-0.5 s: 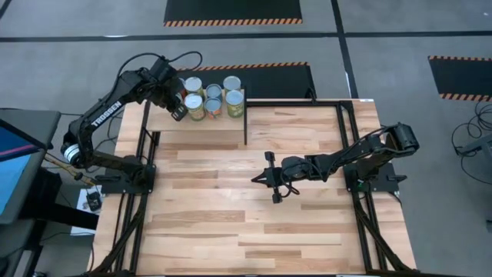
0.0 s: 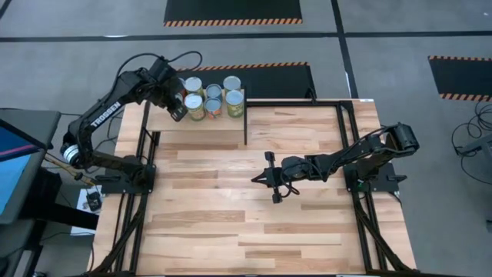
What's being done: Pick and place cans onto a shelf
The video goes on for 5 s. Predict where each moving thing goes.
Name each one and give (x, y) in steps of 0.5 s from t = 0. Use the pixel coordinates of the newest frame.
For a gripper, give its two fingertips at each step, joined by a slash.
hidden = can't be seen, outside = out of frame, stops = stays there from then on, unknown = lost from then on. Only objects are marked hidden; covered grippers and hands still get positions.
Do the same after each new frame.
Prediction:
robot's left gripper: (178, 103)/(181, 106) (171, 99)/(172, 101) (176, 100)/(176, 100) (178, 101)/(178, 101) (180, 100)/(180, 100) (174, 99)/(174, 99) (178, 117)/(178, 117) (187, 127)/(187, 127) (193, 140)/(193, 141) (188, 145)/(188, 145) (190, 151)/(190, 151)
robot's right gripper: (252, 182)/(251, 181) (252, 182)/(251, 181) (252, 183)/(252, 182) (252, 183)/(252, 182) (252, 183)/(252, 183) (252, 183)/(252, 182) (272, 160)/(272, 160) (287, 153)/(287, 153) (295, 150)/(295, 150) (298, 144)/(298, 144) (301, 145)/(301, 144)

